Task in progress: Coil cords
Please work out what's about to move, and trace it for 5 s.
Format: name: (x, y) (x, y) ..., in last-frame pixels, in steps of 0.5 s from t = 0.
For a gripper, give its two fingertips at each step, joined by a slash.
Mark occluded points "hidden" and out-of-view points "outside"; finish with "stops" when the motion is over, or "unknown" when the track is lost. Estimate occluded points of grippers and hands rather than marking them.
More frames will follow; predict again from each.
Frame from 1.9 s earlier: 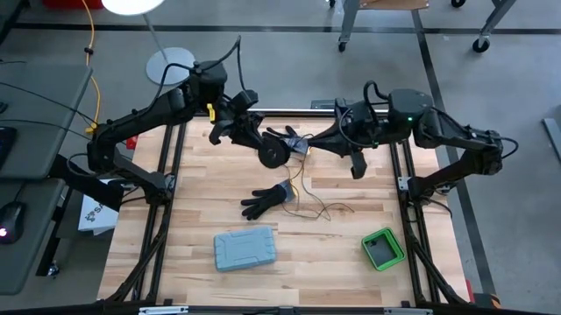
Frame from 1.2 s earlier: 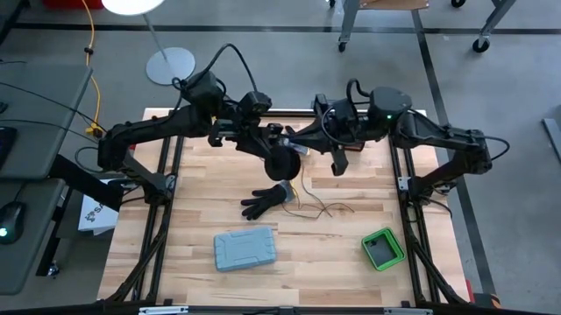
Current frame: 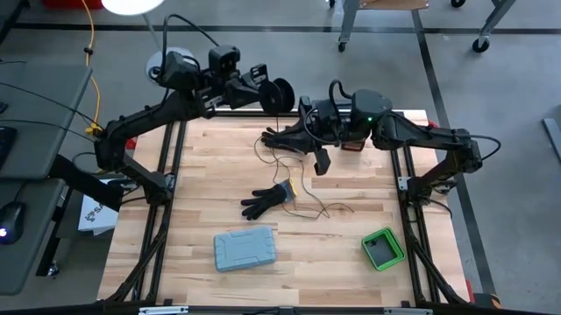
black spool: (277, 96) (270, 85) (262, 73) (255, 62) (255, 62) (256, 60) (257, 60) (257, 58) (254, 60) (253, 82) (261, 111)
robot's left gripper: (263, 92)/(263, 92) (260, 74)/(260, 74) (250, 66)/(250, 66) (244, 65)/(244, 65) (244, 66)/(244, 66) (244, 63)/(244, 63) (245, 63)/(245, 63) (245, 63)/(245, 63) (242, 54)/(242, 54) (241, 86)/(241, 86) (256, 120)/(256, 120)
robot's right gripper: (272, 144)/(272, 144) (269, 134)/(270, 130) (266, 112)/(272, 102) (256, 118)/(261, 108) (269, 103)/(276, 93) (261, 117)/(266, 108) (256, 122)/(260, 114) (258, 119)/(258, 118) (274, 122)/(274, 122) (293, 109)/(293, 109) (292, 106)/(292, 106)

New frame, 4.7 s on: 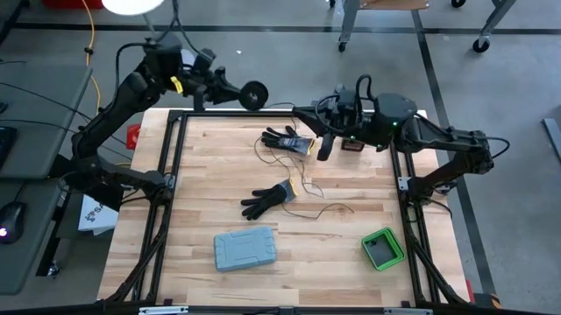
black spool: (253, 95) (266, 121) (279, 147) (280, 122) (273, 88) (254, 63) (258, 69) (261, 73) (264, 75) (264, 72) (257, 83)
robot's left gripper: (246, 97)/(246, 97) (260, 130)/(260, 130) (269, 144)/(269, 144) (272, 120)/(272, 120) (259, 86)/(259, 86) (244, 67)/(244, 67) (246, 75)/(246, 75) (249, 77)/(249, 77) (251, 79)/(251, 79) (251, 75)/(251, 75) (251, 83)/(251, 83)
robot's right gripper: (292, 109)/(292, 109) (291, 108)/(291, 108) (285, 114)/(285, 114) (273, 127)/(273, 127) (270, 130)/(270, 130) (270, 130)/(270, 129) (249, 130)/(255, 119) (248, 133)/(254, 122) (248, 138)/(253, 126) (255, 135)/(255, 135) (283, 127)/(283, 127)

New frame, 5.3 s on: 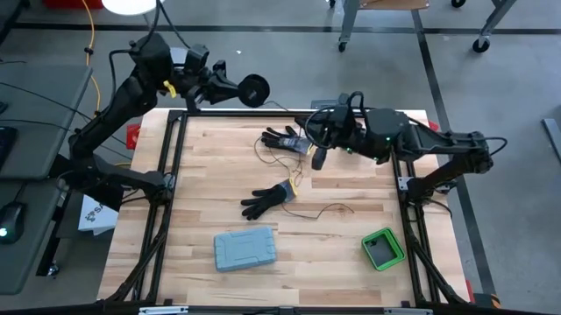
black spool: (253, 90) (265, 123) (277, 155) (280, 120) (265, 84) (263, 77) (263, 72) (257, 59) (249, 53) (246, 51) (245, 48)
robot's left gripper: (244, 92)/(244, 92) (249, 117)/(249, 117) (268, 151)/(268, 151) (269, 118)/(269, 118) (250, 81)/(250, 81) (247, 72)/(247, 72) (246, 64)/(246, 64) (239, 56)/(239, 56) (231, 52)/(231, 52) stops
robot's right gripper: (295, 118)/(295, 118) (295, 108)/(295, 108) (282, 116)/(282, 116) (270, 135)/(270, 135) (270, 134)/(270, 134) (257, 140)/(257, 140) (257, 139)/(257, 139) (258, 133)/(260, 129) (261, 123)/(267, 113) (258, 128)/(262, 119) (255, 132)/(257, 128)

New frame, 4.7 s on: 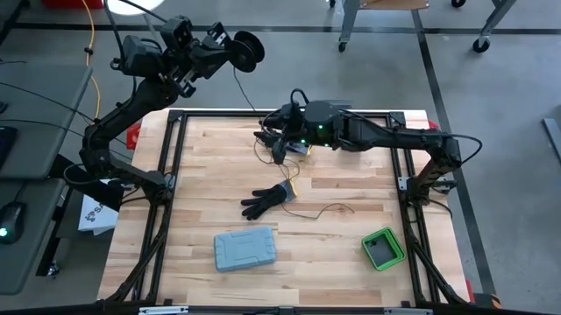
black spool: (246, 51) (244, 46) (239, 69) (241, 86) (249, 88) (250, 102) (250, 130) (260, 143) (278, 145) (268, 102) (273, 81)
robot's left gripper: (232, 52)/(232, 52) (231, 47)/(231, 47) (233, 70)/(233, 70) (232, 100)/(232, 100) (241, 84)/(241, 84) (243, 85)/(243, 85) (238, 116)/(238, 116) (262, 143)/(262, 143) (270, 136)/(270, 136) (254, 97)/(254, 97) (261, 77)/(261, 77)
robot's right gripper: (254, 133)/(258, 123) (262, 127)/(262, 126) (281, 133)/(281, 133) (281, 124)/(281, 124) (280, 135)/(280, 135) (287, 136)/(287, 136) (293, 125)/(293, 125) (279, 130)/(279, 130) (275, 138)/(275, 138) (272, 141)/(272, 141) (265, 137)/(265, 136)

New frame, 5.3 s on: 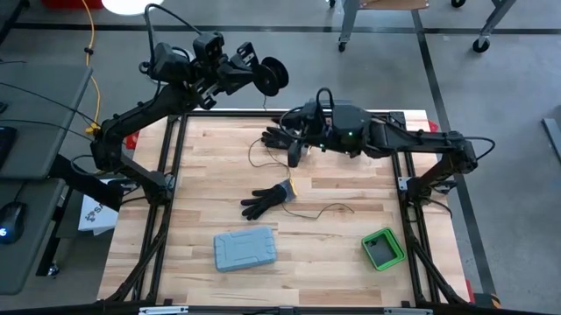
black spool: (271, 76) (260, 69) (260, 69) (248, 60) (235, 83) (246, 123) (263, 135) (278, 131) (276, 111) (266, 82) (265, 77)
robot's left gripper: (257, 74)/(257, 74) (246, 69)/(246, 69) (246, 68)/(246, 68) (238, 55)/(238, 55) (226, 81)/(226, 81) (237, 108)/(237, 108) (267, 146)/(267, 146) (275, 134)/(275, 134) (264, 105)/(264, 105) (253, 79)/(253, 79) (252, 75)/(252, 75)
robot's right gripper: (267, 127)/(271, 119) (263, 127)/(268, 118) (261, 128)/(263, 124) (263, 135)/(263, 135) (283, 127)/(283, 127) (286, 119)/(286, 119) (282, 122)/(282, 122) (275, 132)/(275, 132) (268, 141)/(268, 141) (269, 135)/(269, 134) (260, 128)/(267, 119)

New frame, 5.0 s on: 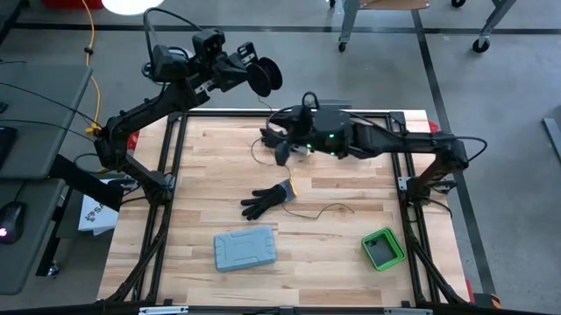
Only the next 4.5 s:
black spool: (265, 77) (263, 70) (264, 68) (264, 67) (263, 65) (263, 65) (263, 64) (258, 49) (255, 75) (261, 117)
robot's left gripper: (252, 75)/(252, 75) (251, 70)/(251, 70) (251, 66)/(251, 66) (251, 65)/(251, 65) (251, 63)/(251, 63) (251, 63)/(251, 63) (251, 63)/(251, 63) (245, 45)/(245, 45) (243, 66)/(243, 66) (254, 112)/(254, 112)
robot's right gripper: (260, 128)/(267, 119) (259, 136)/(265, 125) (264, 121)/(272, 112) (257, 122)/(265, 113) (259, 120)/(264, 115) (259, 116)/(264, 111) (261, 114)/(263, 112) (273, 116)/(273, 116) (286, 116)/(286, 116) (282, 116)/(282, 116)

